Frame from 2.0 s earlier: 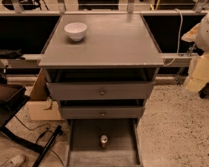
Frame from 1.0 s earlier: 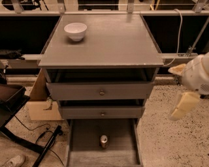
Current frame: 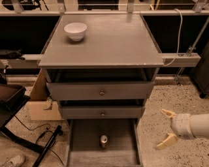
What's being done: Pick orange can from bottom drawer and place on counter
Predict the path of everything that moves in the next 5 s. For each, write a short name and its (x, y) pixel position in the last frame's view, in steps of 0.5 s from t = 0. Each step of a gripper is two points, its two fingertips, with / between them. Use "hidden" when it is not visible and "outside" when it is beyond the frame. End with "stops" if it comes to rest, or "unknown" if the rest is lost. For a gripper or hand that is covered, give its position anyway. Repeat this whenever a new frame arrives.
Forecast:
robot gripper: (161, 110)/(155, 148) (158, 112)/(153, 148) (152, 117)/(147, 148) (146, 122)/(143, 152) (142, 126)/(139, 155) (139, 125)/(136, 154) (129, 125)/(129, 152) (119, 128)/(120, 154) (111, 130)/(112, 153) (104, 130)/(104, 151) (101, 133)/(100, 145)

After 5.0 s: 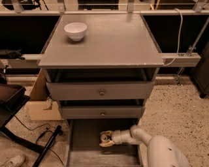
orange can: (104, 141) (105, 141) (114, 139) (125, 139) (132, 143) (136, 121) (138, 93) (136, 84) (137, 79) (140, 60) (141, 37)
robot gripper: (101, 133)/(100, 145) (101, 134)/(100, 145) (110, 132)/(109, 142) (120, 130)/(120, 141) (126, 131)/(126, 146) (130, 109)/(129, 123) (133, 79)/(129, 92) (132, 71)/(127, 83) (133, 66)/(127, 77) (137, 46)/(131, 57) (139, 23)/(133, 32)

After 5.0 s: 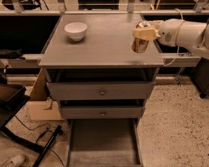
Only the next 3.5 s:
orange can: (141, 37) (133, 30) (128, 32) (125, 33) (125, 33) (124, 36) stops
robot gripper: (139, 23)/(133, 32) (131, 18)/(125, 24) (125, 20)/(120, 26) (123, 22)/(117, 28) (123, 22)/(118, 28) (127, 16)/(115, 31) (128, 15)/(117, 31) (144, 9)/(125, 31)

